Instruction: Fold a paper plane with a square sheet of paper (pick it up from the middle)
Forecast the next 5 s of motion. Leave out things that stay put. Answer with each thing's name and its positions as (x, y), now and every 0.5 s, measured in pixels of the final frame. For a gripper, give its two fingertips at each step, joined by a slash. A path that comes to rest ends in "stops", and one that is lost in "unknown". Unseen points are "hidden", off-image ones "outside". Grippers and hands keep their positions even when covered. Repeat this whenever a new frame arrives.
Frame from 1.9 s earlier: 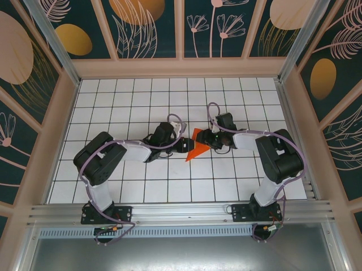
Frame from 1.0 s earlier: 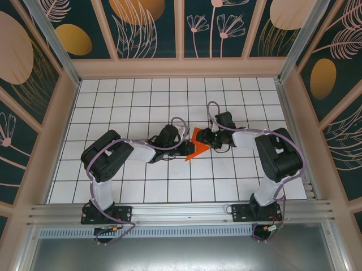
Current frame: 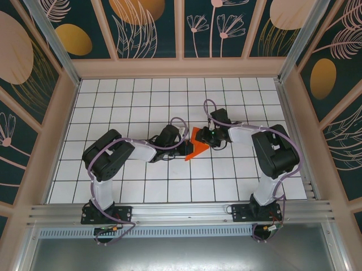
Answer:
robot's right gripper: (197, 140)/(204, 143) (197, 140)/(204, 143) (196, 140)/(204, 143) (196, 140)/(204, 143) (196, 140)/(204, 143) (197, 141)/(204, 143) (196, 139)/(203, 141) (199, 140)/(199, 140) (196, 143)/(197, 144) (197, 144)/(197, 144) (196, 141)/(196, 141)

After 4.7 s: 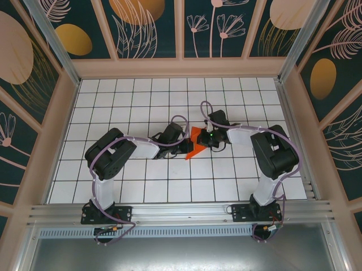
robot's right gripper: (198, 142)/(198, 142) (196, 142)/(197, 142) (208, 133)/(208, 133) (198, 137)/(198, 138) (201, 133)/(201, 133) (213, 123)/(213, 123) (197, 141)/(198, 141) stops

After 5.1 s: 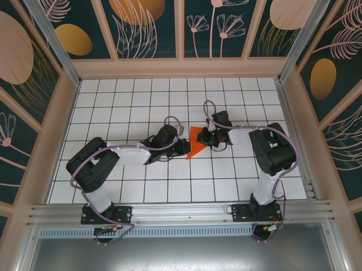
robot's left gripper: (190, 148)/(191, 148) (195, 149)/(195, 149) (194, 153)/(195, 153) (194, 153)/(195, 153) (197, 146)/(197, 146) (195, 148)/(195, 148) (191, 154)/(191, 154) (190, 160)/(190, 160) (189, 158)/(189, 158) (193, 146)/(193, 146) (191, 154)/(191, 154)

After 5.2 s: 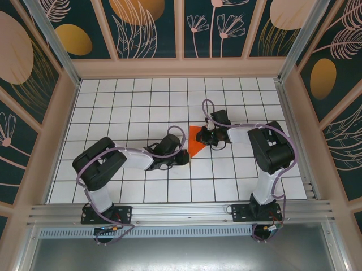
robot's left gripper: (189, 159)/(189, 159) (185, 155)/(186, 155) (190, 154)/(190, 154) (190, 155)/(190, 155) (189, 154)/(189, 154) (188, 155)/(189, 155) (188, 155)/(189, 155) (182, 149)/(192, 148) (163, 137)/(179, 134) stops
robot's right gripper: (196, 140)/(197, 140) (196, 140)/(197, 141) (197, 141)/(197, 141) (193, 146)/(194, 146) (192, 147)/(192, 147) (195, 144)/(195, 145) (210, 129)/(210, 129) (212, 126)/(217, 129) (200, 136)/(205, 139) (196, 138)/(199, 141) (194, 139)/(197, 142)

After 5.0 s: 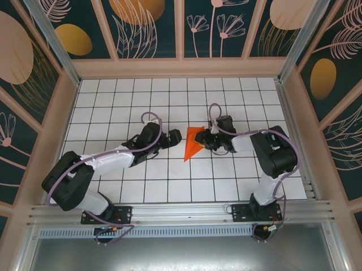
orange folded paper: (195, 141) (193, 141) (192, 140) (191, 126) (186, 119) (184, 121) hidden hidden (158, 132) (163, 134) (173, 138)
robot's left gripper: (162, 140)/(178, 135) (162, 140)/(178, 135) (162, 146)/(177, 140) (168, 144)/(178, 137) (178, 135)/(184, 130) (180, 130)/(182, 129) (168, 125)/(168, 125) (148, 135)/(149, 135) (153, 131)/(169, 130) (126, 137)/(144, 129) (123, 140)/(141, 131)
robot's right gripper: (194, 139)/(197, 142) (195, 138)/(198, 141) (190, 139)/(192, 141) (191, 126)/(191, 127) (185, 119)/(185, 119) (184, 121)/(184, 122) (193, 118)/(200, 123) (204, 124)/(215, 129) (201, 131)/(209, 134) (156, 139)/(160, 139) (158, 144)/(161, 144)

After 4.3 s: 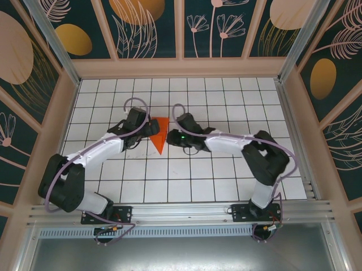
orange folded paper: (159, 133) (169, 137) (179, 141) (181, 140) (183, 140) (184, 140) stops
robot's left gripper: (136, 130)/(154, 125) (122, 140)/(140, 131) (130, 141)/(147, 133) (145, 143)/(159, 135) (159, 147)/(170, 139) (166, 148)/(175, 142) (174, 146)/(179, 141) (178, 146)/(182, 143) (182, 145)/(183, 144) stops
robot's right gripper: (169, 139)/(175, 140) (155, 142)/(158, 142) (179, 151)/(182, 150) (183, 143)/(190, 144) (185, 146)/(190, 147) (190, 146)/(193, 148) (191, 147)/(194, 149) (191, 147)/(194, 150) (191, 144)/(197, 149) (187, 145)/(195, 142) (184, 152)/(192, 146)

